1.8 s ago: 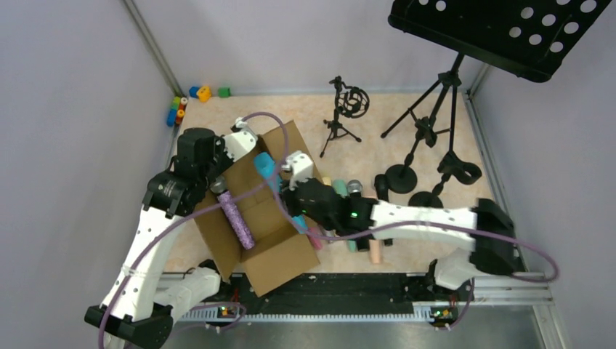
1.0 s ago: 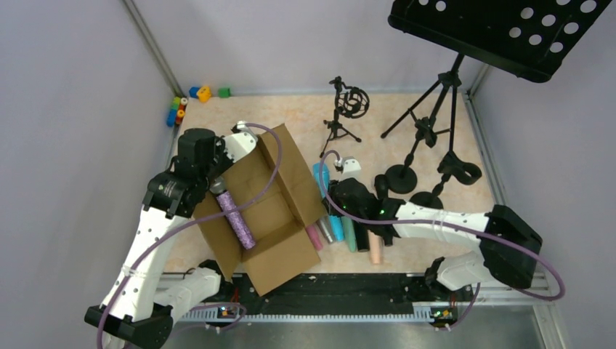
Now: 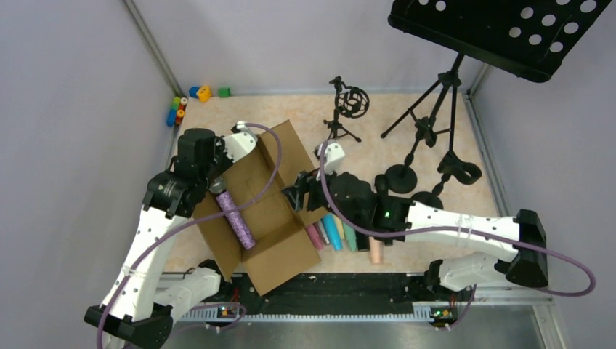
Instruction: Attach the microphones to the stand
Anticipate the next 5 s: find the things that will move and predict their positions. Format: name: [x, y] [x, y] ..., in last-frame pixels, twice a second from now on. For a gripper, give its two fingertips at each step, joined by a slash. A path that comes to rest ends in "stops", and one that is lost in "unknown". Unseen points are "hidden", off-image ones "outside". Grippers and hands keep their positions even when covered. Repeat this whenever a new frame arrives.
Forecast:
open cardboard box: [256, 207] [256, 207] [256, 207] [261, 206] [259, 201] [244, 191] [234, 181] [237, 183] [234, 185] [225, 191] [215, 169]
purple glitter microphone: [233, 213] [233, 213] [234, 213] [254, 204] [299, 196] [344, 195] [345, 204] [344, 209] stops
robot's left gripper: [212, 155]/[212, 155] [211, 155]/[212, 155] [211, 155]/[211, 155] [212, 157]/[212, 157] [209, 151]/[209, 152] [200, 145]/[207, 153] [190, 126]/[217, 149] [167, 168]/[201, 182] [167, 210]/[201, 216] [184, 196]/[184, 196] [172, 165]/[173, 165]
robot's right gripper: [283, 188]/[300, 181] [242, 236]/[259, 220] [223, 222]/[240, 209] [246, 216]/[254, 210] [297, 195]/[307, 191] [342, 199]/[352, 198] [336, 199]/[354, 197] [325, 175]/[348, 171] [322, 179]/[343, 174] [319, 184]/[335, 179] [316, 184]/[330, 179]

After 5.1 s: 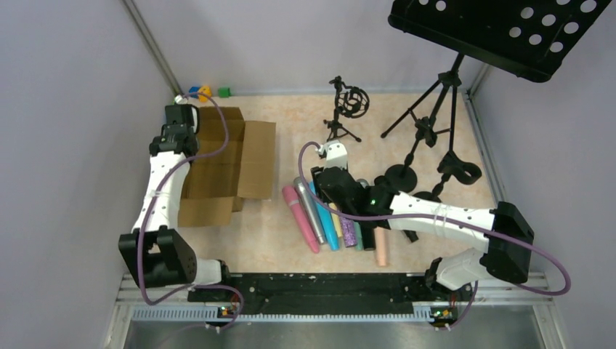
open cardboard box: [214, 166] [203, 150] [200, 148] [200, 148] [192, 141] [186, 137] stops
black tripod stand with shock mount: [343, 115] [343, 115] [343, 115] [343, 115] [343, 115] [343, 115] [343, 115] [343, 115] [341, 114] [332, 116] [317, 120]
robot's left gripper: [170, 158]/[170, 158] [150, 132]/[172, 138] [151, 134]/[186, 146] [219, 173]/[242, 192] [191, 162]/[213, 175] [195, 154]/[221, 168] [187, 140]/[219, 154] [189, 153]/[220, 166] [188, 154]/[219, 168] stops
robot's right gripper: [316, 183]/[330, 178] [315, 181]/[331, 176] [312, 182]/[332, 176] [315, 181]/[336, 175] [326, 161]/[349, 157] [353, 92]/[383, 93] [335, 89]/[361, 86] [328, 74]/[349, 69] [331, 83]/[343, 80] [326, 82]/[336, 79] [295, 97]/[305, 94]

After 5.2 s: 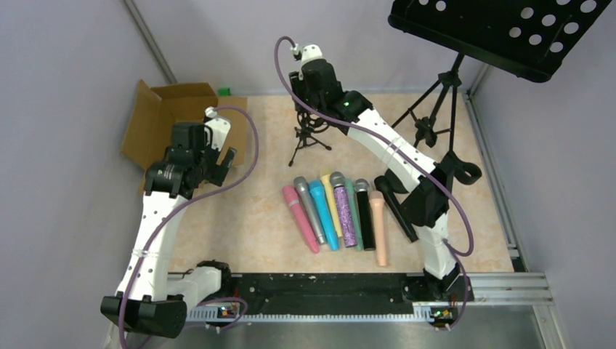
blue microphone: [324, 215] [324, 215] [324, 215] [324, 215] [324, 215] [319, 217] [312, 219] [319, 217] [323, 215] stops
purple glitter microphone: [344, 209] [344, 209] [344, 209] [344, 209] [344, 209] [342, 210] [341, 210] [339, 200] [339, 189] [339, 161] [335, 115]
pink microphone: [301, 219] [301, 219] [301, 219] [301, 219] [301, 219] [294, 222] [285, 226] [268, 240] [254, 251] [258, 247] [273, 232]
silver microphone: [310, 210] [310, 210] [310, 210] [310, 210] [310, 210] [303, 213] [295, 217] [281, 225] [267, 236] [269, 236] [285, 223]
robot's left gripper: [187, 158]/[218, 171] [187, 159]/[218, 171] [186, 158]/[218, 170] [187, 160]/[218, 172] [186, 164]/[218, 175] [187, 166]/[219, 177] [186, 166]/[218, 178] [197, 185]/[225, 199] [221, 220]/[235, 245] [223, 211]/[232, 238] [218, 164]/[240, 185]
robot's right gripper: [293, 98]/[303, 95] [288, 99]/[310, 93] [296, 87]/[323, 81] [336, 181]/[358, 175] [329, 195]/[349, 190] [330, 198]/[346, 192] [332, 197]/[342, 194] [330, 184]/[341, 181] [331, 174]/[343, 171] [334, 159]/[346, 157] [330, 106]/[343, 103]

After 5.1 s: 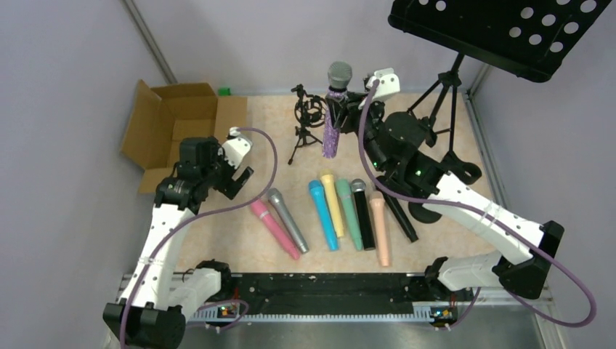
purple glitter microphone: [335, 109] [328, 94] [322, 86] [316, 79] [315, 81] [317, 80] [317, 76] [313, 74] [312, 74] [316, 78] [318, 89]
pink microphone: [275, 229] [284, 224] [292, 219] [298, 215] stops
silver microphone: [288, 221] [296, 217] [303, 214] [310, 211] stops
robot's left gripper: [216, 162]/[240, 182] [210, 172]/[237, 187] [208, 170]/[236, 184] stops
robot's right gripper: [328, 96]/[342, 92] [311, 63]/[327, 57] [318, 57]/[334, 52] [308, 70]/[323, 64] [308, 72]/[322, 66] [309, 72]/[323, 67] [311, 67]/[325, 62] [306, 65]/[320, 60] [304, 66]/[318, 60] [310, 73]/[324, 68] [315, 78]/[330, 74]

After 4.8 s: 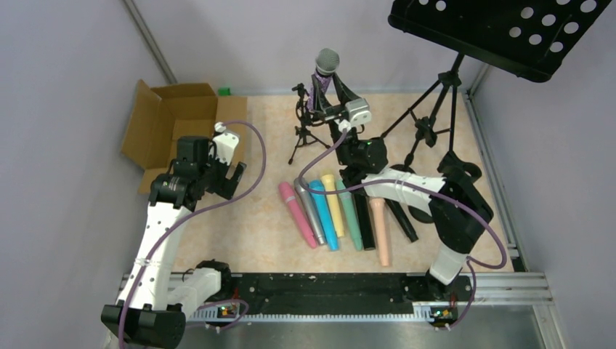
purple glitter microphone: [321, 82] [315, 99] [314, 104] [315, 104] [315, 104] [315, 104] [318, 103] [322, 101] [327, 100] stops
pink microphone: [298, 215] [298, 215] [298, 215] [298, 215] [298, 215] [298, 215] [298, 215] [298, 215] [298, 215] [293, 217] [287, 221]
robot's left gripper: [205, 172]/[233, 185] [205, 172]/[233, 186] [204, 172]/[233, 185] [203, 172]/[232, 185] [205, 167]/[234, 179] [206, 157]/[235, 167] [205, 156]/[235, 167] [205, 155]/[234, 166] [216, 143]/[244, 155] [258, 102]/[277, 116] [289, 91]/[296, 106]
robot's right gripper: [316, 74]/[330, 70] [308, 92]/[321, 88] [301, 101]/[324, 94] [309, 105]/[343, 94] [319, 152]/[344, 140] [291, 164]/[306, 156] [285, 150]/[297, 147] [286, 148]/[293, 147] [276, 160]/[298, 154] [288, 188]/[310, 177] [309, 165]/[328, 154]

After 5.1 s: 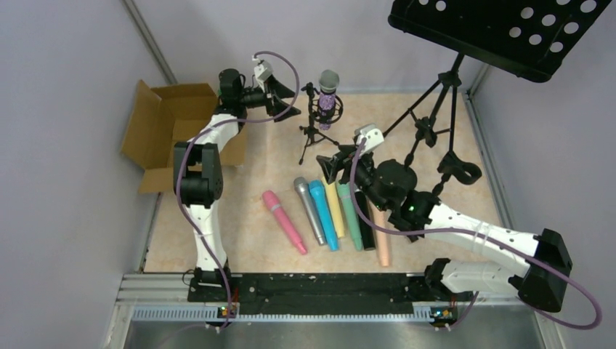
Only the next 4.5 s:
purple glitter microphone: [327, 99] [326, 99] [324, 87] [324, 70] stops
black tripod stand with shock mount: [320, 121] [319, 119] [316, 109] [314, 96] stops
pink microphone: [285, 222] [276, 228] [267, 235] [257, 244] [249, 252] [244, 256] stops
black round-base microphone stand: [411, 156] [411, 156] [411, 156] [411, 156] [411, 156] [411, 156] [411, 156] [411, 155] [409, 151] [395, 128]
robot's left gripper: [297, 95]/[302, 110] [317, 91]/[318, 104] [318, 93]/[318, 94] [305, 68]/[310, 78] [293, 85]/[304, 100] [258, 87]/[277, 105] [245, 131]/[266, 144] [236, 136]/[260, 149] [231, 140]/[257, 153] [229, 144]/[255, 156]
robot's right gripper: [318, 155]/[338, 146] [334, 140]/[352, 134] [343, 132]/[359, 127] [347, 128]/[362, 125] [340, 128]/[361, 123] [354, 118]/[381, 116] [405, 104]/[440, 109] [415, 125]/[443, 128] [422, 124]/[426, 124] [408, 108]/[413, 108]

